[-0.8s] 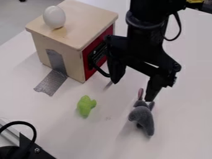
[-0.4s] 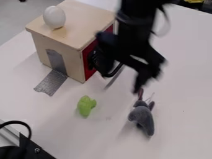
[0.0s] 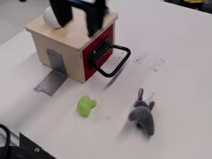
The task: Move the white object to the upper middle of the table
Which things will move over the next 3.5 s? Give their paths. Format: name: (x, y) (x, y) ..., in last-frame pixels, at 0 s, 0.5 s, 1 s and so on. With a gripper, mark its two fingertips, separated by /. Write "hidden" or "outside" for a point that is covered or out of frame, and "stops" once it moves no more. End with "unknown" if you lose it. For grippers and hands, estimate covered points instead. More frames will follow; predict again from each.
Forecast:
white ball: (54, 17) (54, 17) (54, 17) (52, 17) (70, 8) (95, 4) (131, 23) (166, 41)
black gripper: (63, 26)/(91, 36) outside (45, 12)/(61, 19) (46, 17)/(61, 25) (65, 11)/(80, 18) (90, 6)/(106, 13) (124, 24)/(140, 32) (157, 42)/(174, 50)

